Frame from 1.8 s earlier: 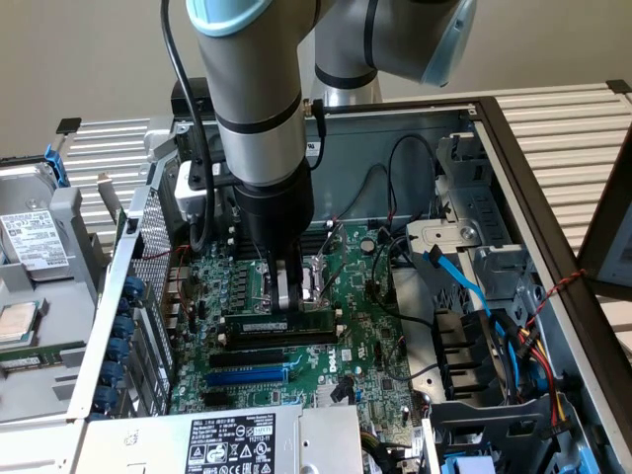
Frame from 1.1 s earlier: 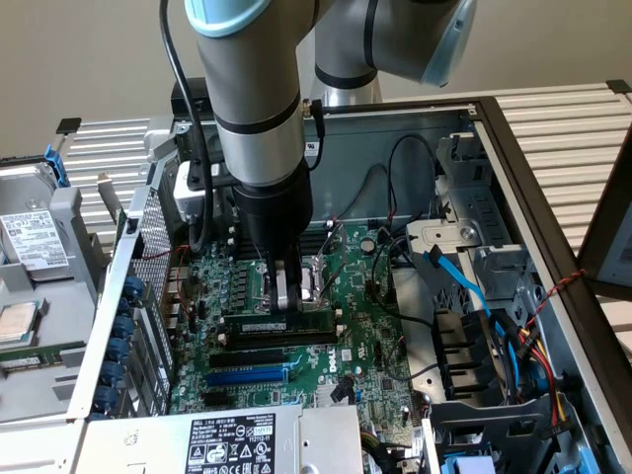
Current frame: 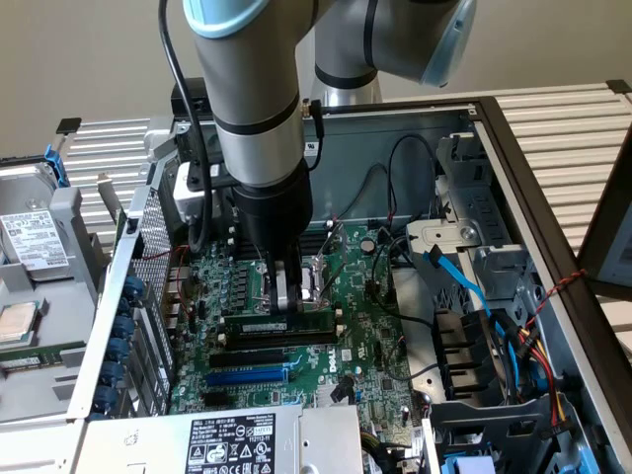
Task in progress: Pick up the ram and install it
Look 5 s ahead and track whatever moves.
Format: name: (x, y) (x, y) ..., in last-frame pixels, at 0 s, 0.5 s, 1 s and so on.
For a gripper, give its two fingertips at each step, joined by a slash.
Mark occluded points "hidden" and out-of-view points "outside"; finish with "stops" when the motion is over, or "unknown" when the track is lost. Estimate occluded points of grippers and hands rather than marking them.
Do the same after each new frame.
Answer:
black robot gripper: (292, 328)/(292, 323) (293, 328)/(293, 323) (293, 328)/(293, 323) (293, 328)/(293, 323) (293, 328)/(293, 323) (293, 328)/(293, 323) (294, 331)/(293, 319) (295, 327)/(294, 315) (295, 320)/(294, 309) (291, 320)/(291, 309) (287, 320)/(287, 309)

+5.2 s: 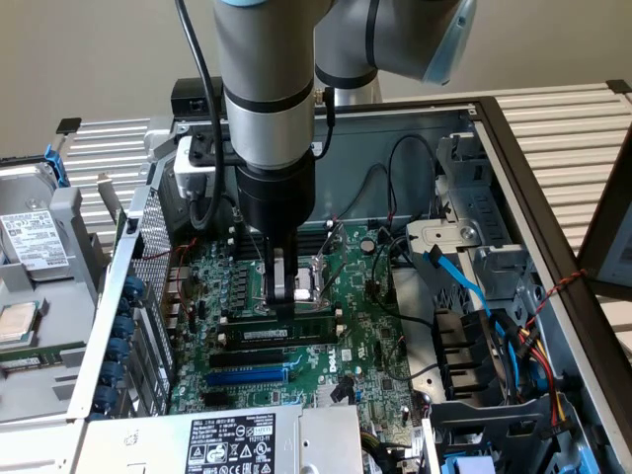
black robot gripper: (285, 320)/(285, 309) (286, 320)/(286, 309) (286, 320)/(286, 309) (286, 320)/(286, 309) (288, 320)/(288, 309) (292, 319)/(292, 308) (296, 318)/(296, 307) (299, 317)/(299, 307) (301, 316)/(301, 308) (300, 319)/(300, 313) (299, 323)/(299, 318)

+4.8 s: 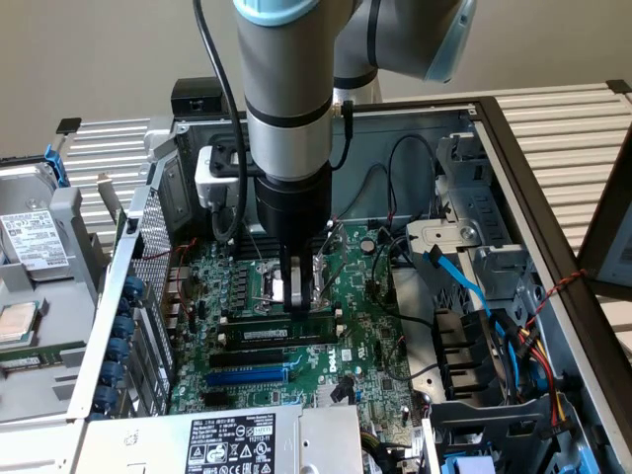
black robot gripper: (299, 321)/(299, 316) (298, 326)/(298, 321) (298, 326)/(298, 322) (298, 326)/(298, 321) (296, 323)/(296, 318) (288, 320)/(288, 315) (269, 322)/(269, 317) (262, 325)/(262, 320) (260, 329)/(260, 325) stops

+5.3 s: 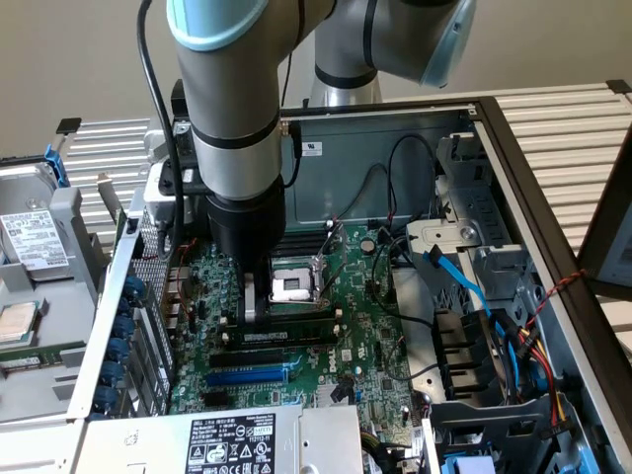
black robot gripper: (260, 334)/(260, 329) (271, 320)/(271, 315) (279, 309)/(279, 304) (283, 303)/(283, 298) (283, 303)/(283, 298) (283, 303)/(283, 298) (284, 304)/(284, 299) stops

